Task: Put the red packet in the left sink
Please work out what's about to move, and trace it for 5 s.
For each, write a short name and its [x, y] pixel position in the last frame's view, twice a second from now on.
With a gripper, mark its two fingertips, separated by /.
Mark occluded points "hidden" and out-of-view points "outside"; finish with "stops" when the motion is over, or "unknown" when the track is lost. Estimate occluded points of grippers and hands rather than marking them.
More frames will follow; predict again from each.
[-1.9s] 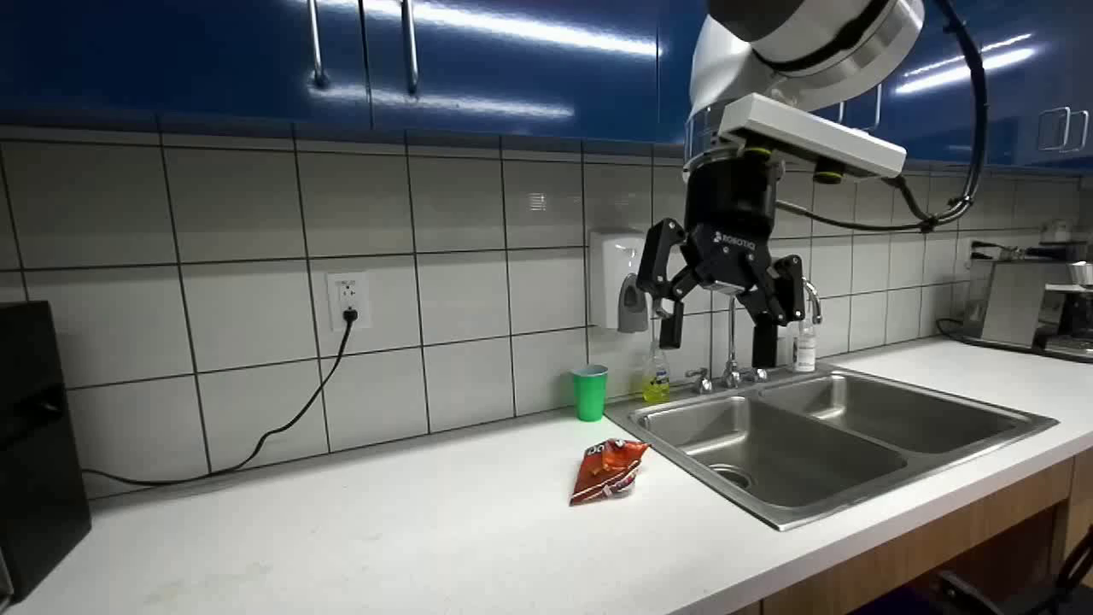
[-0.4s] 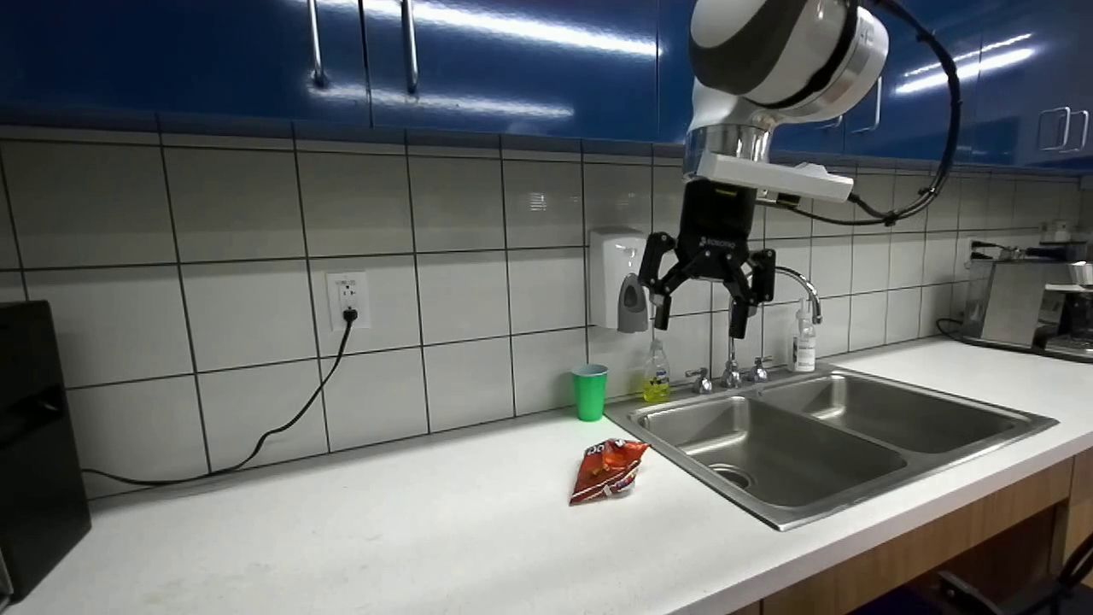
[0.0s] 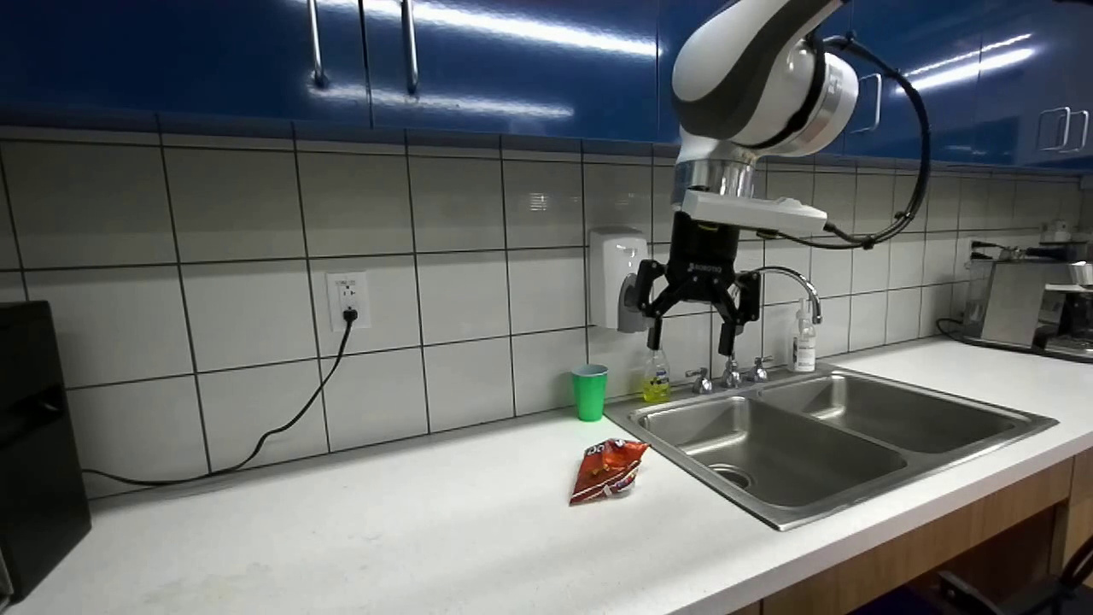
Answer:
gripper: [721, 353]/[657, 349] [703, 394]/[641, 391] [686, 422]/[629, 418] [669, 434]/[616, 430] [647, 431]/[596, 429] [640, 432]/[588, 432] [639, 437]/[588, 438] [637, 445]/[587, 445] [631, 449]/[581, 449] [623, 455]/[587, 456] [609, 460]/[601, 460]

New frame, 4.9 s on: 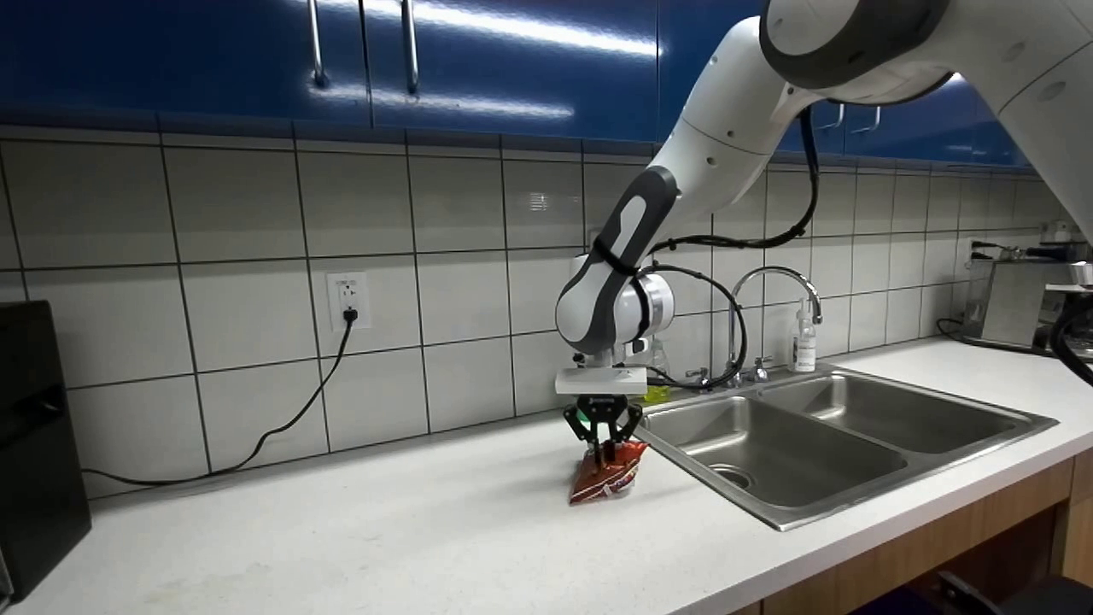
red snack packet: [608, 472] [606, 468] [600, 455] [594, 442] [584, 436] [604, 440] [647, 428] [690, 414] [727, 403] [755, 403] [767, 417]
gripper: [613, 460]/[598, 460] [603, 457]/[602, 457] [601, 456]/[601, 456] [590, 430]/[589, 430] [579, 425]/[579, 425] [601, 430]/[601, 430] [645, 418]/[644, 418] [690, 404]/[690, 404] [727, 394]/[727, 394] [756, 390]/[755, 390] [768, 406]/[768, 406]

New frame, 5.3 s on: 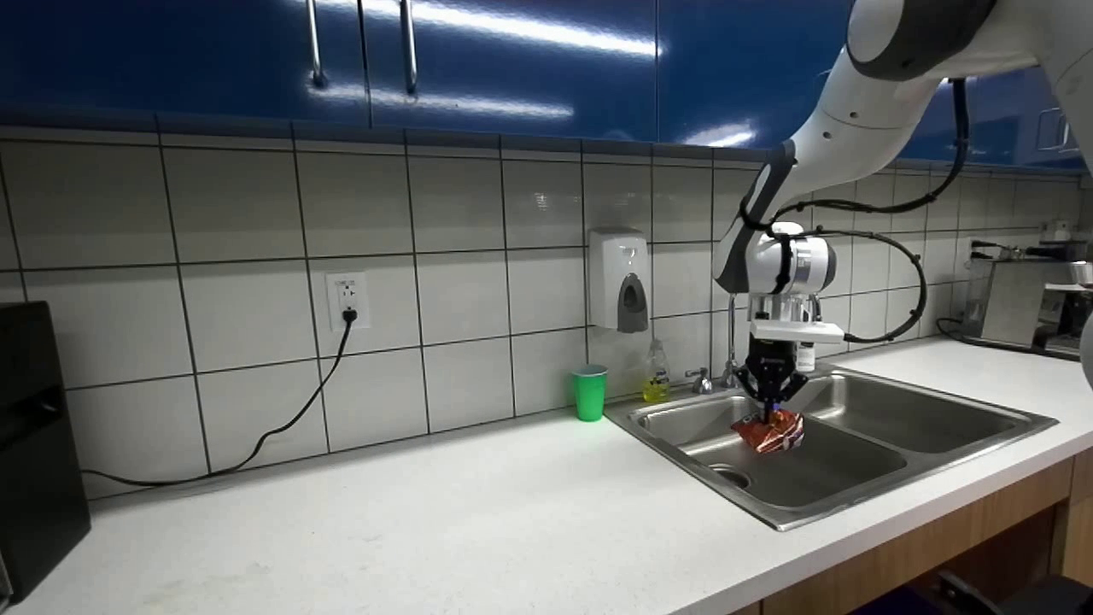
red snack packet: [770, 432] [766, 450] [763, 451] [764, 456] [766, 463] [768, 477] [769, 484] stops
gripper: [768, 422]/[767, 422] [764, 442]/[763, 442] [762, 441]/[762, 441] [762, 447]/[761, 447] [763, 452]/[763, 452] [767, 471]/[766, 471] [765, 477]/[765, 477] [764, 479]/[764, 479] [767, 482]/[762, 482] [780, 478]/[749, 477] [781, 455]/[736, 453]

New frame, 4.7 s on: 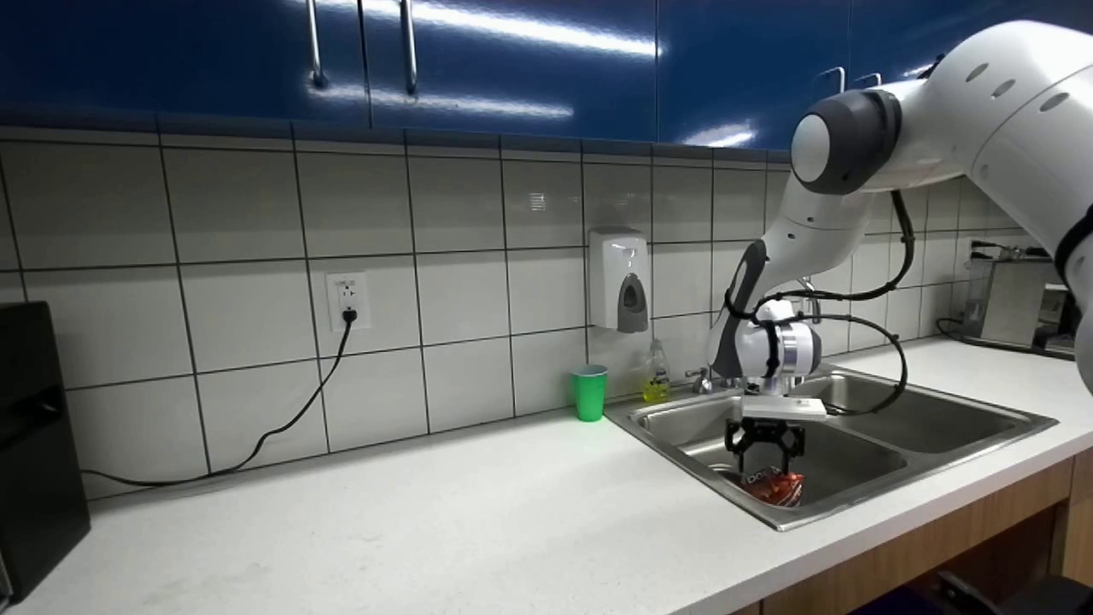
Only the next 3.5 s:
gripper: [783, 473]/[744, 472] [778, 446]/[734, 444] [775, 432]/[730, 432] [767, 435]/[724, 442] [754, 458]/[714, 471] [756, 470]/[718, 486] [763, 470]/[727, 487] [765, 467]/[729, 486]

